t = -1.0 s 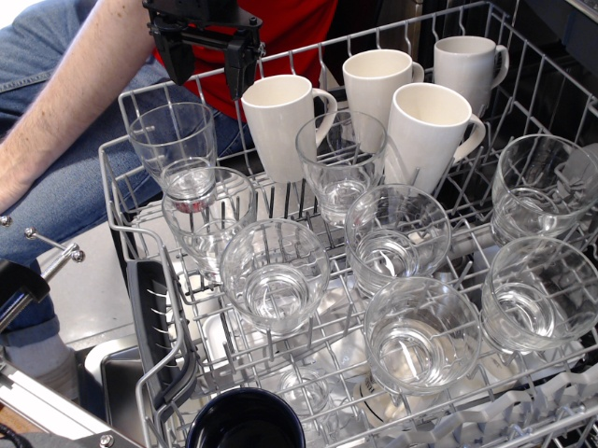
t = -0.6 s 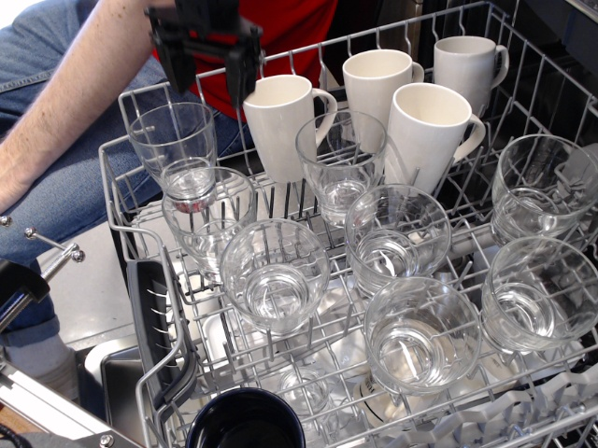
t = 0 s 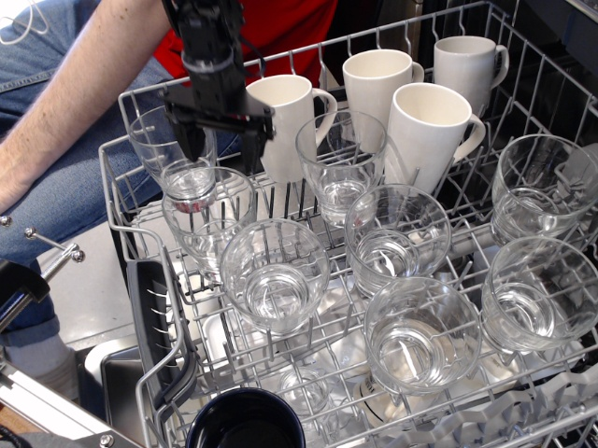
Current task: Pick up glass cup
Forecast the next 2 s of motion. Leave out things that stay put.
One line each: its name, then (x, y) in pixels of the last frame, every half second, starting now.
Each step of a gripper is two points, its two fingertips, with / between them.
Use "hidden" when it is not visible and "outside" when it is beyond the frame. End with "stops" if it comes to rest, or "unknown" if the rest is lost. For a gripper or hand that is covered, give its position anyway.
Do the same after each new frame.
black robot gripper: (193, 161)/(252, 175) (211, 198)/(267, 208) (225, 226)/(279, 231) (238, 224)/(265, 228) (245, 222)/(260, 224)

